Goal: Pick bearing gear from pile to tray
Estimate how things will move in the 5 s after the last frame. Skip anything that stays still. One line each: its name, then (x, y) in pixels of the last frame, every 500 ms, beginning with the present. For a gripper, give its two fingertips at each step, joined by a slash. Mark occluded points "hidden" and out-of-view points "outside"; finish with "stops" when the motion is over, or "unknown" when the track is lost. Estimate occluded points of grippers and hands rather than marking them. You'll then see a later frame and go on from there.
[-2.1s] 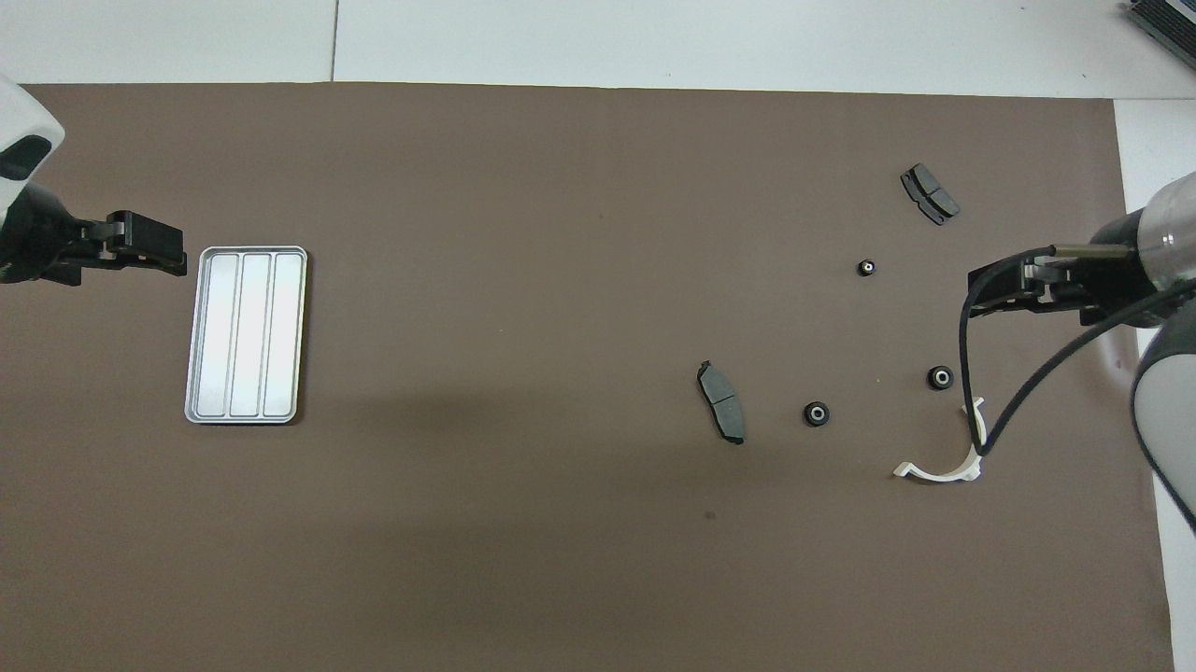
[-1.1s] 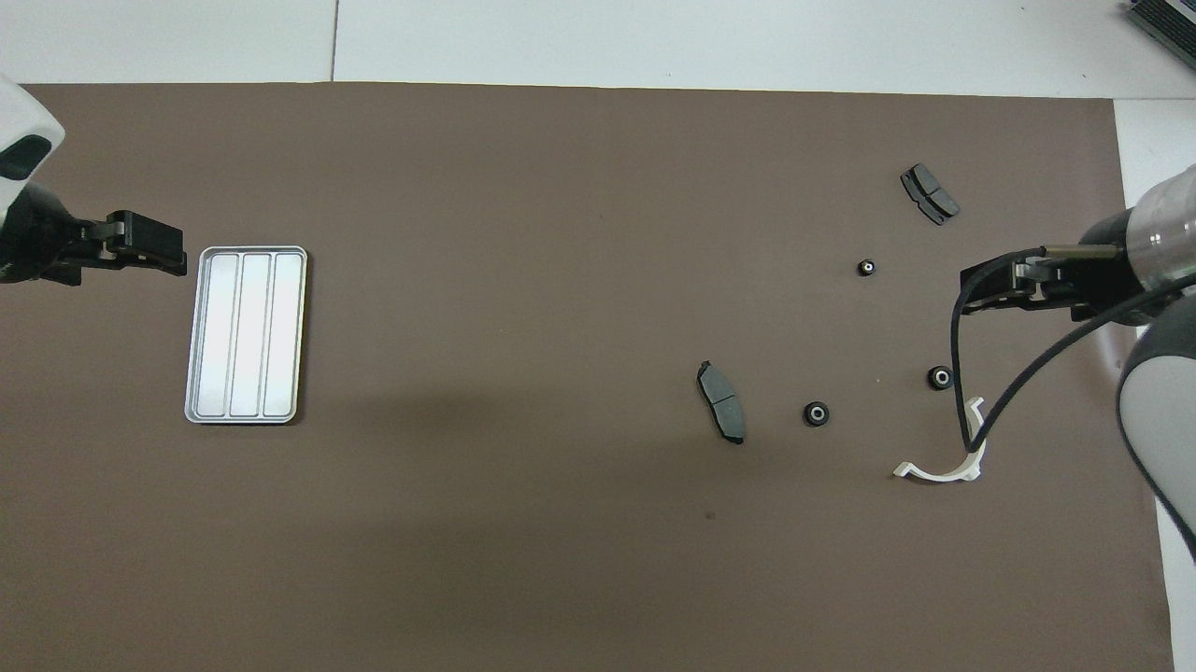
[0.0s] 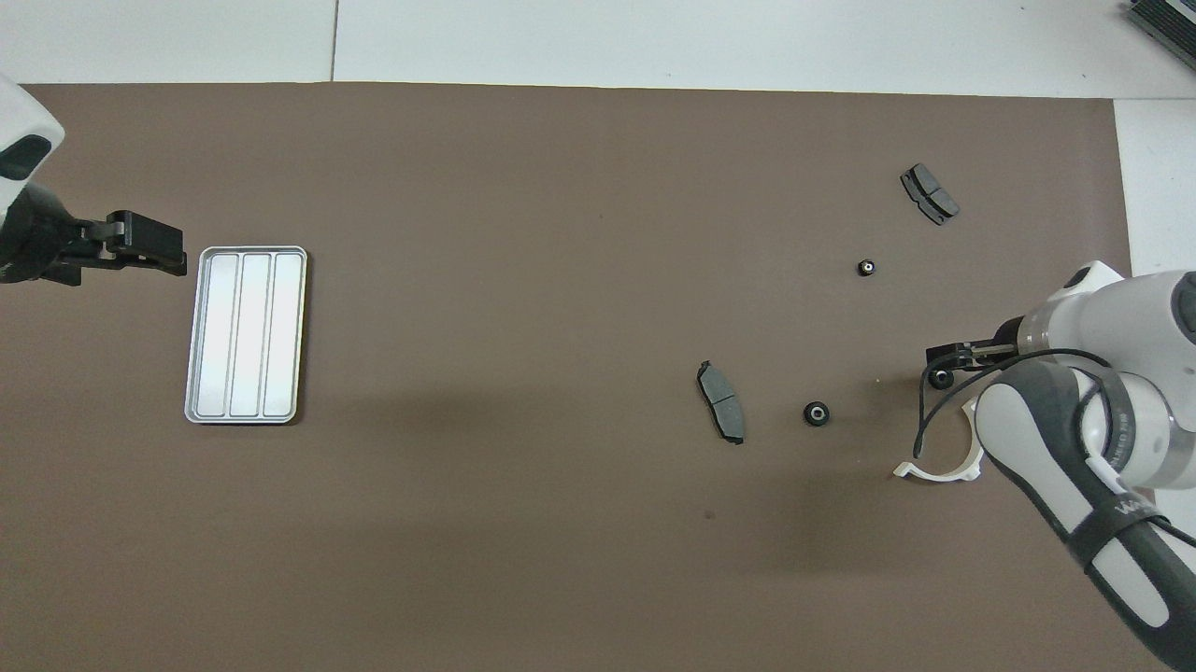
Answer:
black bearing gear: (940, 377) (940, 377) (938, 376) (905, 357) (803, 337) (701, 332) (637, 332) hidden hidden (540, 377) (540, 377)
robot's right gripper: (991, 358)/(926, 362) (971, 369)/(916, 373) (950, 370)/(927, 372) (930, 349)/(906, 351) (818, 331)/(793, 328) (688, 329)/(665, 320) (576, 354)/(555, 342) (555, 378)/(531, 364) (602, 368)/(550, 339) (727, 372)/(668, 350) (834, 402)/(772, 387)

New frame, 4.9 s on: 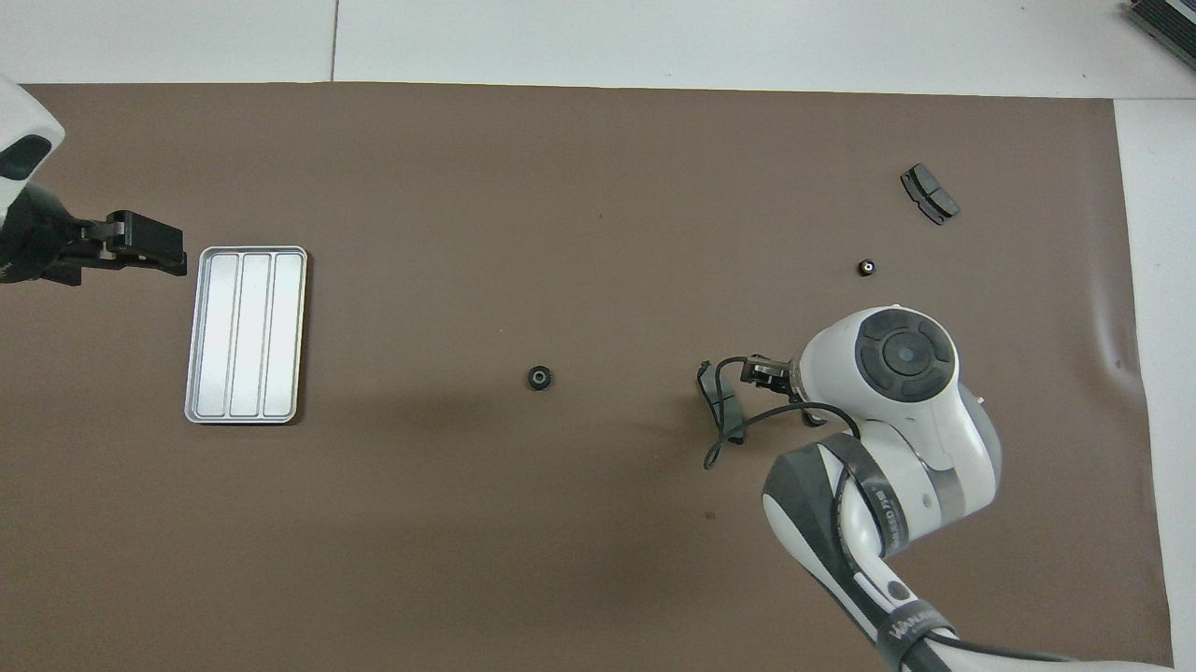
black bearing gear: (817, 413) (817, 413) (817, 413) (817, 413) (822, 406) (835, 390) (839, 368) (824, 342) stops
robot's left gripper: (173, 262)/(71, 271) (173, 262)/(71, 271) (173, 262)/(71, 271) (173, 262)/(71, 271) (177, 262)/(74, 270) (297, 264)/(197, 271) (527, 306)/(448, 315) (540, 312)/(474, 323) (544, 332)/(478, 342) (554, 350)/(493, 359) (556, 363)/(508, 369)
robot's right gripper: (825, 396)/(763, 380) (851, 414)/(794, 401) (846, 420)/(799, 409) (835, 421)/(806, 415) (830, 415)/(806, 410) (830, 390)/(806, 385) (833, 351)/(808, 346) (829, 343)/(804, 337) stops

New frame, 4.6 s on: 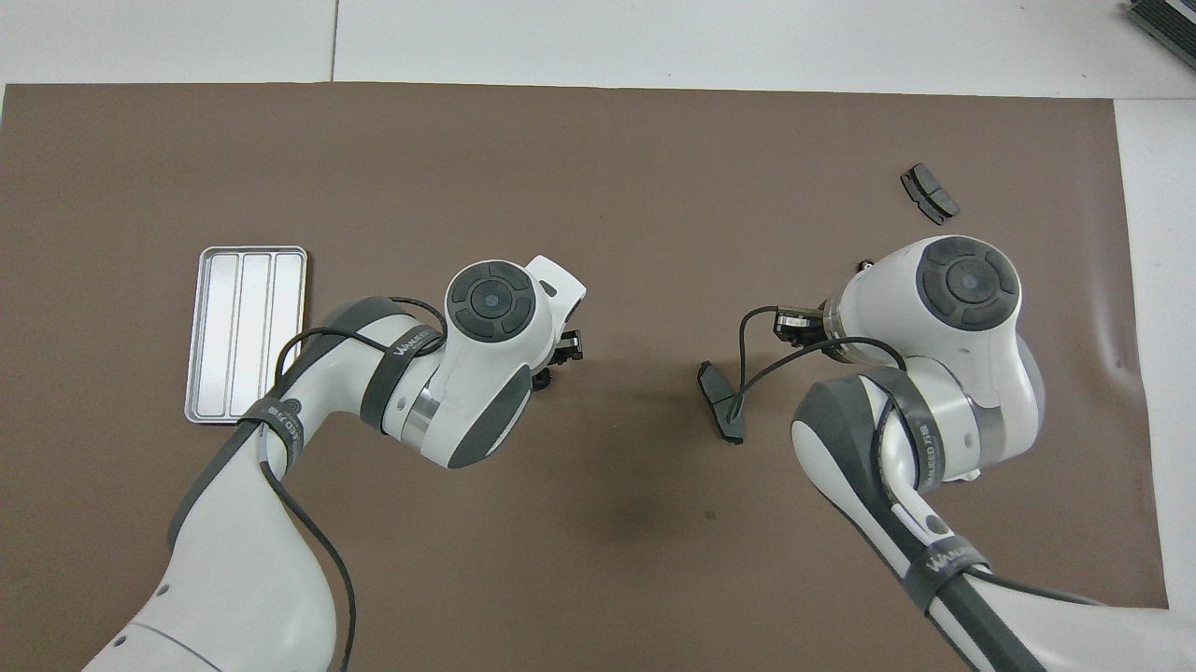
black bearing gear: (540, 377) hidden hidden hidden hidden (491, 325) (303, 287) (249, 332) hidden hidden hidden
black bearing gear: (817, 340) (817, 340) (817, 340) (817, 340) (817, 340) (796, 340) (654, 364) hidden hidden (540, 364) (540, 364)
robot's left gripper: (555, 353)/(496, 362) (555, 363)/(510, 369) (550, 364)/(515, 369) (544, 365)/(521, 368) (541, 361)/(518, 364) (497, 308)/(473, 313) (313, 274)/(288, 276) (257, 317)/(231, 315) (327, 279)/(262, 279) (474, 289)/(411, 302) (543, 312)/(489, 322)
robot's right gripper: (823, 344)/(798, 339) (823, 344)/(798, 339) (823, 344)/(798, 339) (823, 344)/(798, 339) (823, 344)/(798, 339) (802, 344)/(777, 339) (673, 361)/(650, 352) (563, 372)/(543, 358) (564, 374)/(530, 350) (635, 346)/(577, 315) (783, 324)/(717, 314)

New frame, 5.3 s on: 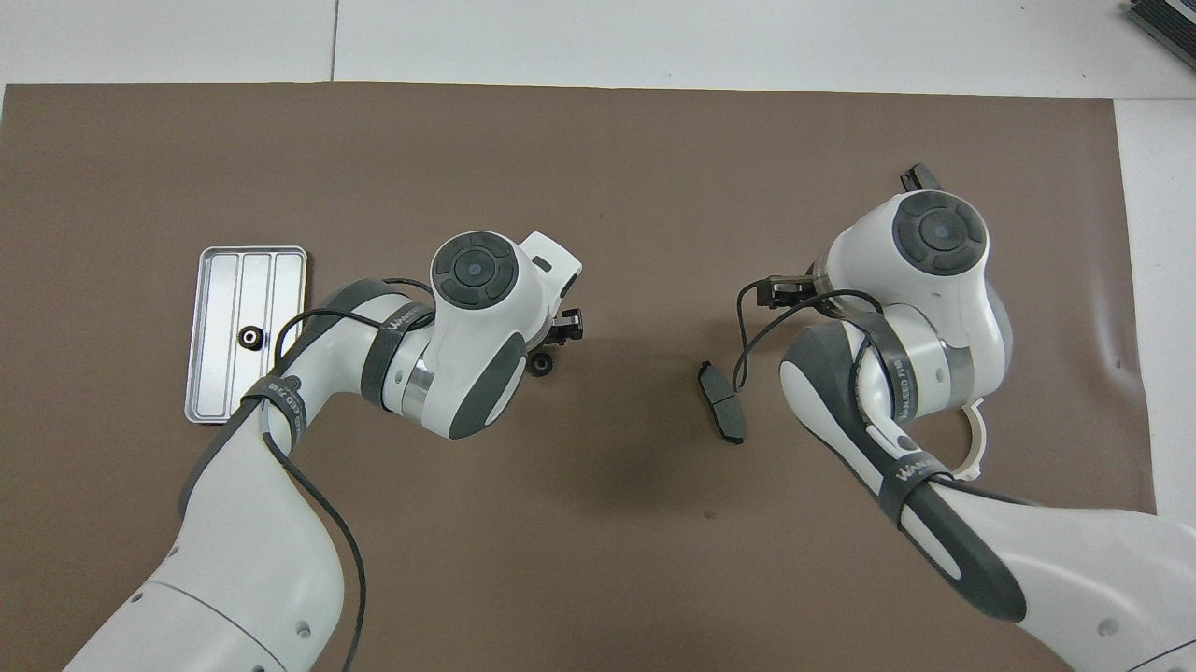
black bearing gear: (540, 364) (540, 364) (540, 364) (507, 336) (396, 306) (254, 318) (237, 365) (247, 377) hidden (247, 377) (247, 377)
small black bearing gear: hidden (867, 267) (867, 267) (865, 266) (835, 263) (714, 286) (605, 319) hidden (549, 371) (549, 371) hidden
robot's left gripper: (556, 333)/(506, 340) (553, 342)/(510, 347) (554, 350)/(527, 354) (552, 352)/(529, 355) (396, 264)/(371, 268) (230, 315)/(206, 313) (250, 362)/(219, 358) (265, 325)/(199, 315) (403, 291)/(333, 296) (545, 336)/(482, 342) (563, 363)/(510, 366)
robot's right gripper: (838, 302)/(774, 301) (865, 270)/(815, 271) (891, 261)/(850, 260) (873, 263)/(858, 263) (858, 257)/(843, 257) (718, 281)/(702, 277) (600, 339)/(585, 332) (567, 370)/(549, 362) (629, 341)/(567, 313) (777, 319)/(708, 301) (894, 312)/(820, 305)

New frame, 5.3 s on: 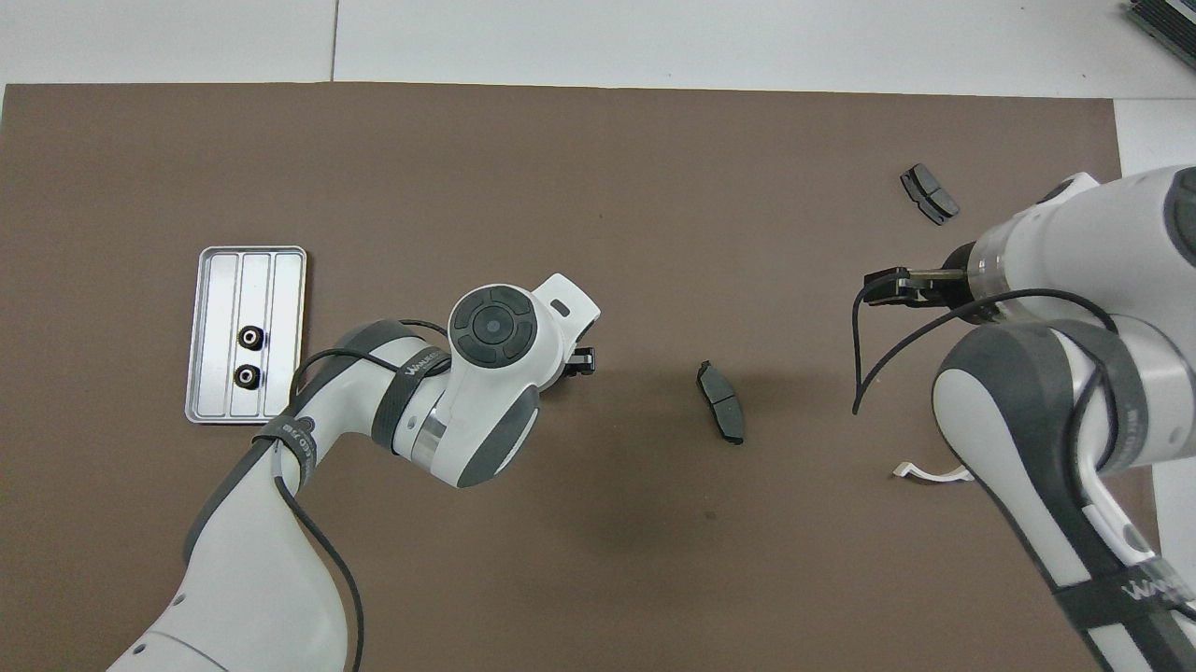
small black bearing gear: hidden hidden hidden hidden hidden (340, 278) (252, 342) (278, 355) stops
robot's left gripper: (567, 364)/(516, 367) (570, 370)/(527, 372) (569, 375)/(536, 376) (556, 375)/(539, 376) (527, 342)/(511, 344) (336, 274)/(318, 276) (251, 338)/(235, 337) (282, 358)/(247, 354) (245, 297)/(169, 287) (129, 308)/(25, 293) (97, 314)/outside
robot's right gripper: (953, 302)/(874, 298) (1029, 273)/(933, 268) (1033, 303)/(935, 299) (1042, 303)/(942, 300) (1041, 304)/(942, 301) (1031, 307)/(933, 302) (1025, 315)/(928, 310) (1021, 324)/(924, 317) (1021, 326)/(924, 319) (1021, 326)/(924, 319) (1030, 318)/(932, 310)

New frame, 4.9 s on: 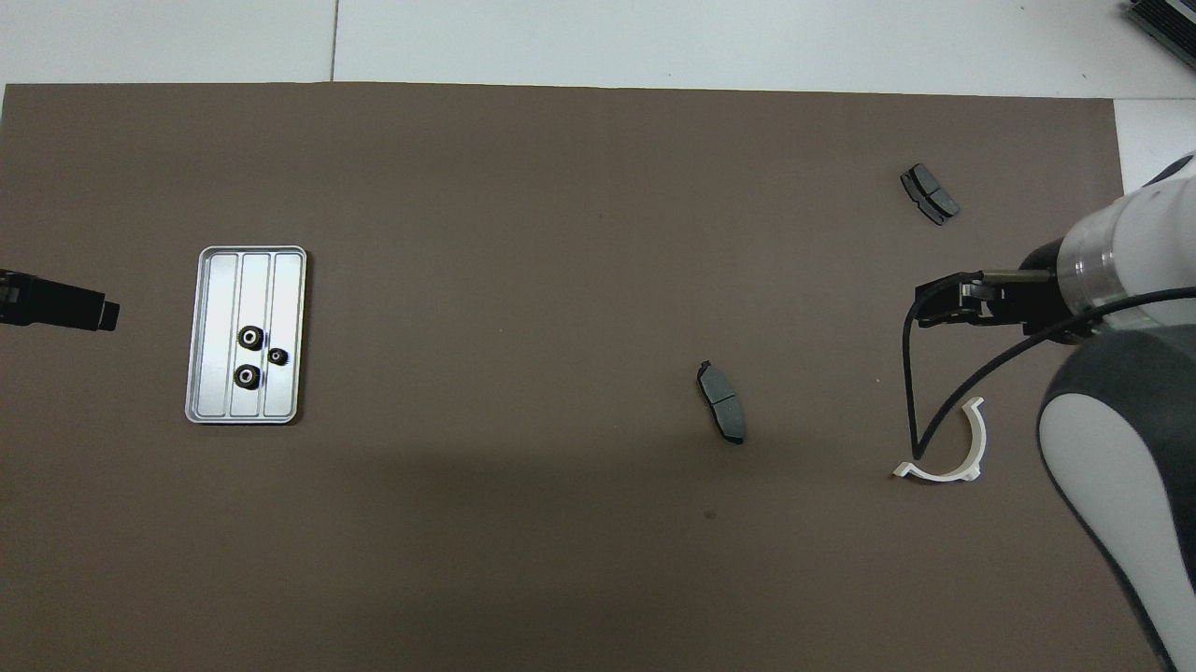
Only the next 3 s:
robot's left gripper: (101, 315)/outside (100, 287)/outside (116, 244)/(10, 233) stops
robot's right gripper: (1026, 321)/(928, 314) (1050, 300)/(949, 291) (1048, 299)/(947, 290) stops

